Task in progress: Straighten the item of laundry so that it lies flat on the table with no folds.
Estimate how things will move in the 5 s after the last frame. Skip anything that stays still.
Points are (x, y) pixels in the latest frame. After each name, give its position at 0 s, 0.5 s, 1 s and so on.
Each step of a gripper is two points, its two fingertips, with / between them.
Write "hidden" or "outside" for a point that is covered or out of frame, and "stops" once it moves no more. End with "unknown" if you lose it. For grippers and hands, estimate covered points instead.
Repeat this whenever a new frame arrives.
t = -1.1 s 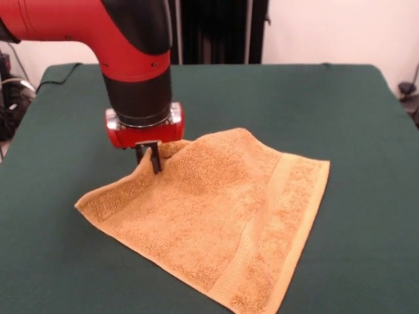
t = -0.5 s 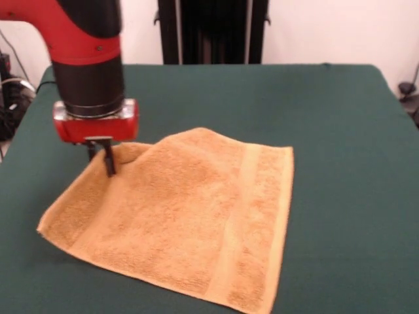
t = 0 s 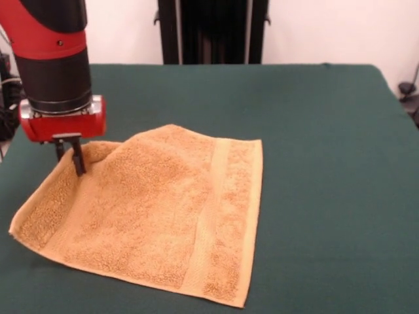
gripper: (78, 174)/(78, 174) (77, 179)/(77, 179) (78, 180)/(78, 180) (81, 180)/(81, 180) (93, 182)/(93, 182) (101, 185)/(101, 185) (103, 186)/(103, 186) (104, 186)/(104, 186) (106, 186)/(106, 186) stops

